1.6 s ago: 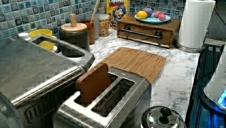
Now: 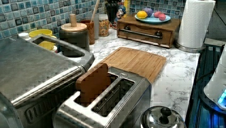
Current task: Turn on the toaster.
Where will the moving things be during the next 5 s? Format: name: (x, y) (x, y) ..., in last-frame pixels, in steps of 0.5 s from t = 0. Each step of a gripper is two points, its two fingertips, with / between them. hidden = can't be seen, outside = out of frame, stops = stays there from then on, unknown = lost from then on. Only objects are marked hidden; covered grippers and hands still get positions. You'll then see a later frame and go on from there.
brown toy bread slice: (94, 86) (94, 86) (94, 86) (94, 86) (94, 86) (94, 86) (94, 86) (94, 87) (95, 88) (95, 90) (96, 95)
black robot gripper: (112, 24)/(113, 23) (119, 35)/(120, 34) (134, 46)/(134, 45) (147, 53)/(148, 51) (147, 58)/(147, 56) (141, 63)/(142, 61) (136, 73)/(138, 71) (133, 78)/(136, 76) (133, 78)/(136, 77) (133, 79)/(136, 78) (132, 84)/(135, 82)

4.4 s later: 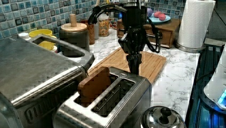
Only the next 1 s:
brown toy bread slice: (95, 89) (96, 94) (97, 99)
black robot gripper: (133, 79)/(136, 77) (132, 83)/(135, 82) (131, 87)/(134, 86)

